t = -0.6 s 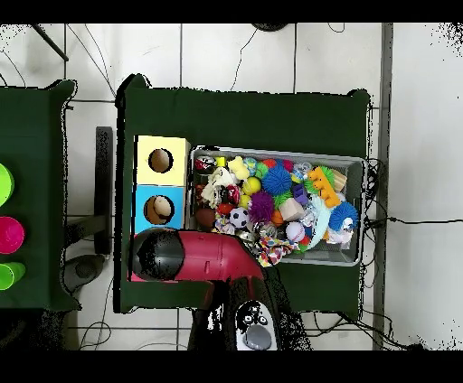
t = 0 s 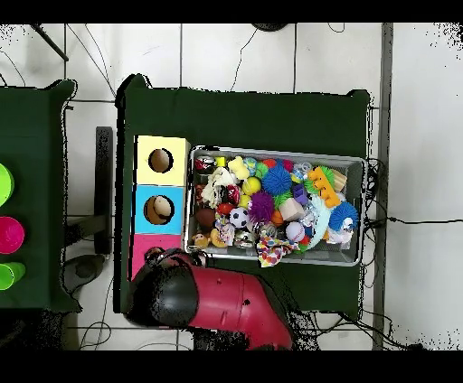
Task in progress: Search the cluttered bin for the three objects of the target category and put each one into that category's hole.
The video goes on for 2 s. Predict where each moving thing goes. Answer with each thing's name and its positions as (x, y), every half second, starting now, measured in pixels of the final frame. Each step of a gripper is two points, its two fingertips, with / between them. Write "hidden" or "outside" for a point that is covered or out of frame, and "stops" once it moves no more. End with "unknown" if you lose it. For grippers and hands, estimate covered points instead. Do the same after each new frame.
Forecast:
gripper: (177, 255)/(194, 255) (180, 283)/(199, 283) (188, 304)/(205, 306) (193, 306)/(209, 308) (194, 317)/(209, 318)

